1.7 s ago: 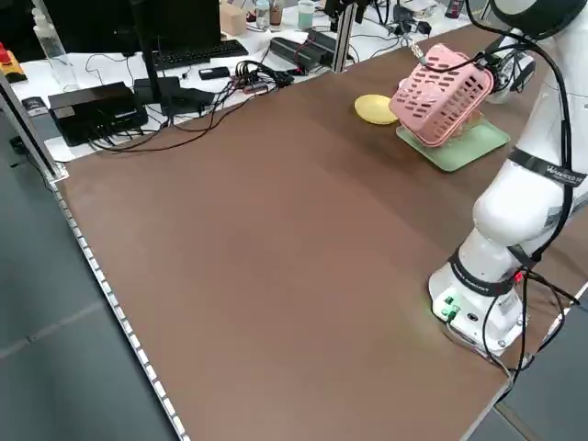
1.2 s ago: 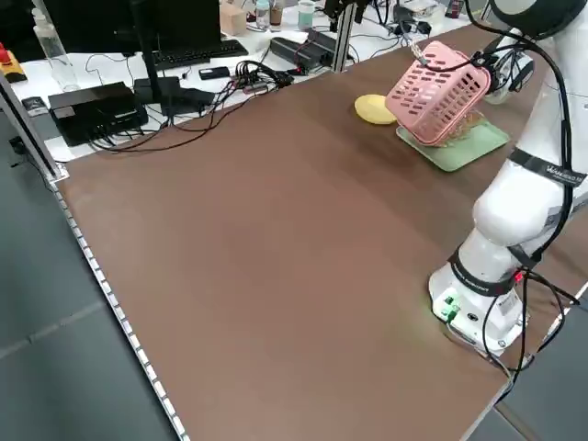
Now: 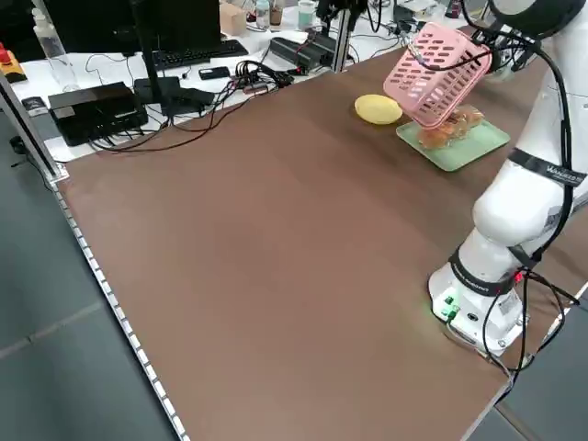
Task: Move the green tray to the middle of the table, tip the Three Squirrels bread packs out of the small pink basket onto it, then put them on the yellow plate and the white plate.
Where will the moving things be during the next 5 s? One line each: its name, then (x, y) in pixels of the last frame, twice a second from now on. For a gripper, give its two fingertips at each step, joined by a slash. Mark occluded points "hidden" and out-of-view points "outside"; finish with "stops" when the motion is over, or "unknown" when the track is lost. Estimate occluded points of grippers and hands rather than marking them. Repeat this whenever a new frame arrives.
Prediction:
small pink basket: (437, 75) (440, 60) (447, 51) (457, 46) (469, 43) (490, 48) (498, 53) (503, 57) (503, 60) stops
left gripper: (325, 37)/(350, 30) (321, 67)/(346, 60) (331, 78)/(356, 70) (351, 77)/(374, 66) (376, 78)/(396, 66) (424, 90)/(433, 80) (439, 106)/(446, 96) (444, 120)/(451, 110) (441, 122)/(448, 113) (438, 124)/(446, 115) (444, 130)/(452, 121)
right gripper: (469, 62)/(474, 71) (469, 44)/(475, 52) (475, 34)/(481, 42) (484, 28)/(490, 36) (494, 26)/(501, 33) (512, 35)/(518, 41) outside outside outside outside outside

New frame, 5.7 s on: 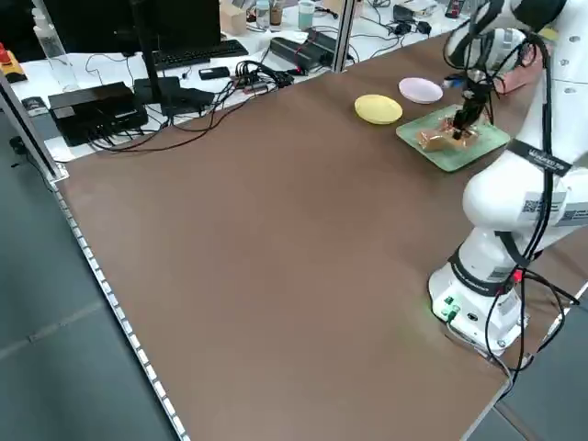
wrapped bread pack: (431, 139) (429, 138) (428, 138) (426, 137) (423, 133) (419, 130) (418, 129) stops
wrapped bread pack: (453, 137) (451, 140) (450, 142) (448, 145) (445, 144) (441, 144) stops
wrapped bread pack: (456, 127) (455, 127) (455, 127) (455, 127) (454, 126) (454, 126) (454, 126) (454, 126) (454, 125) (453, 118) (452, 111)
left gripper: (457, 139)/(463, 130) (451, 141)/(458, 133) (446, 144)/(453, 136) (441, 147)/(448, 139) (435, 127)/(442, 120) (430, 108)/(435, 100) (431, 106)/(438, 99) (438, 117)/(447, 111) (444, 124)/(454, 118) (443, 117)/(452, 111) (442, 111)/(449, 104)

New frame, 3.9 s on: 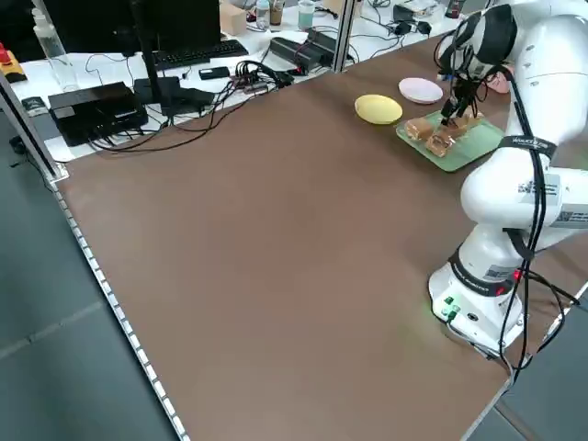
wrapped bread pack: (454, 126) (453, 119) (452, 113) (452, 108) (455, 109) (459, 111) stops
wrapped bread pack: (469, 116) (469, 116) (469, 116) (471, 117) (476, 118) (482, 119) (486, 120) (481, 125) stops
left gripper: (444, 125)/(455, 119) (443, 119)/(452, 113) (442, 112)/(450, 106) (444, 109)/(450, 101) (456, 114)/(461, 107) (468, 120)/(473, 112) (476, 124)/(482, 117) (474, 125)/(480, 118) (449, 95)/(458, 88) (425, 65)/(436, 57) (377, 51)/(395, 44)

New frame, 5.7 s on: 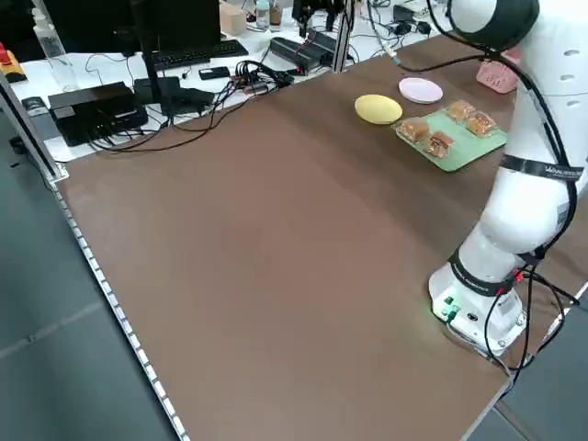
wrapped bread pack: (413, 129) (413, 129) (413, 129) (414, 129) (415, 130) (416, 130) (417, 127) (417, 124) (405, 113) (389, 101) (385, 101)
wrapped bread pack: (460, 111) (460, 111) (460, 111) (461, 111) (461, 112) (461, 112) (459, 110) (457, 109) (449, 92) (440, 71) (433, 73)
left gripper: (303, 37)/(330, 30) (340, 64)/(363, 56) (376, 91)/(397, 82) (394, 108)/(412, 98) (399, 117)/(415, 108) (404, 127)/(418, 118) (403, 125)/(414, 117) (403, 123)/(410, 117) (389, 112)/(395, 106) (372, 98)/(377, 94) (369, 98)/(375, 92)
right gripper: outside outside (454, 101)/(472, 96) (453, 104)/(471, 99) (453, 108)/(469, 103) (452, 113)/(468, 107) (452, 110)/(463, 107) (451, 107)/(458, 107) (446, 89)/(452, 89) (439, 67)/(444, 67) (431, 69)/(437, 68)

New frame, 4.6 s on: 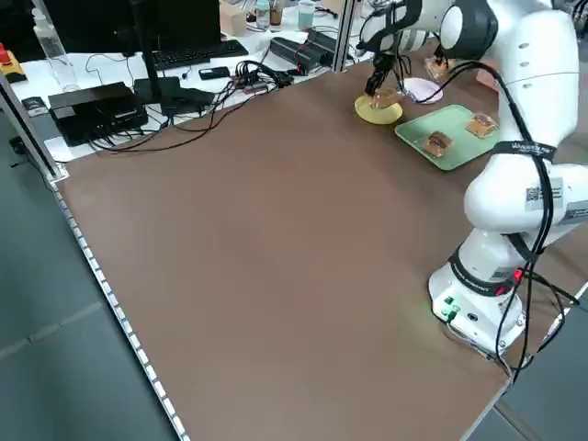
wrapped bread pack: (437, 144) (437, 144) (437, 144) (437, 144) (437, 144) (437, 144) (437, 144) (437, 144) (437, 143) (425, 130) (408, 113)
wrapped bread pack: (438, 67) (432, 75) (426, 83) (423, 87) stops
left gripper: (368, 96)/(374, 91) (369, 98)/(375, 92) (369, 101)/(377, 92) (379, 105)/(388, 95) (403, 113)/(413, 102) (427, 121)/(439, 109) (439, 130)/(451, 117) (433, 140)/(443, 128) (427, 150)/(436, 138) (414, 137)/(421, 129) (398, 120)/(403, 114)
right gripper: (437, 62)/(443, 62) (429, 70)/(436, 70) (421, 78)/(429, 77) (424, 86)/(433, 85) (442, 96)/(454, 93) (460, 105)/(474, 101) (472, 113)/(486, 108) (473, 119)/(487, 113) (475, 125)/(488, 118) (474, 127)/(484, 122) (469, 118)/(475, 113)

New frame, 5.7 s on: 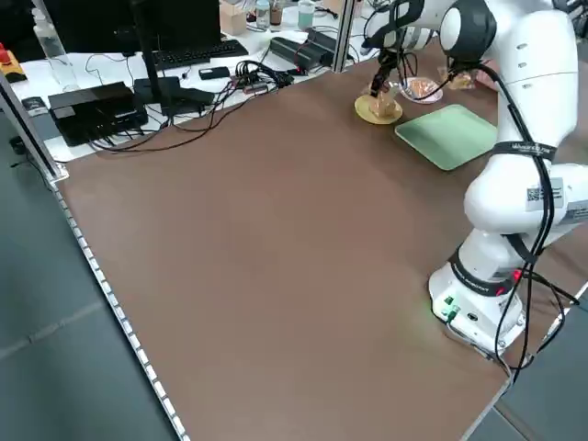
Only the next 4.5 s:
wrapped bread pack: (458, 78) (449, 76) (440, 75) (432, 74) (430, 78) stops
right gripper: (450, 79)/(456, 76) (441, 77)/(446, 74) (431, 74)/(437, 72) (423, 73)/(429, 70) (421, 76)/(427, 73) (420, 77)/(425, 74) (421, 74)/(428, 71) (432, 66)/(441, 64) (443, 59)/(455, 57) (449, 63)/(461, 60)

